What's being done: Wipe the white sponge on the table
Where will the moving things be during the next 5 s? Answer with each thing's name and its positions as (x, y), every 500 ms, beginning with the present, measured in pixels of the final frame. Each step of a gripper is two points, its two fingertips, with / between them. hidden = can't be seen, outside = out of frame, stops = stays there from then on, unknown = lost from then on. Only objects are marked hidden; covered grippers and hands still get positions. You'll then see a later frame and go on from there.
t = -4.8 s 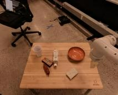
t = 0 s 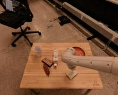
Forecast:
white sponge: (72, 74) (72, 74) (72, 74) (72, 74) (72, 74) (72, 74) (72, 73) (72, 73) (72, 73) (73, 71) (72, 69)
robot's right gripper: (73, 71)/(71, 66) (73, 71)/(70, 66) (74, 74)/(69, 65) (75, 76)/(68, 66) (75, 77)/(68, 66) (75, 77)/(67, 67) (75, 76)/(68, 67) (73, 73)/(70, 70) (72, 70)/(72, 70) (73, 68)/(72, 68) (72, 66)/(71, 65)

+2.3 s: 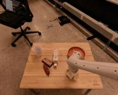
white sponge: (72, 74) (72, 74) (72, 73) (72, 73) (73, 72) (72, 70) (72, 67) (73, 64) (74, 59) (73, 55) (71, 55)
robot's right gripper: (75, 77)/(67, 67) (75, 76)/(67, 67) (74, 74)/(69, 69) (72, 72)/(71, 71) (73, 69)/(72, 68) (72, 66)/(71, 66) (72, 66)/(71, 65) (73, 62)/(73, 62) (74, 57)/(73, 56) (73, 53)/(73, 53) (72, 55)/(69, 52)

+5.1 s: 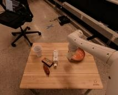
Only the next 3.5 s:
white sponge: (70, 55) (71, 53) (72, 52) (73, 50) (76, 51) (79, 52) (76, 53) (75, 54)
robot's right gripper: (71, 55)/(68, 52) (70, 54)/(69, 52) (72, 50)/(71, 49) (75, 50)/(74, 49) (80, 51)/(78, 48) (81, 53)/(78, 50) (78, 55)/(75, 51) (76, 56)/(72, 52)

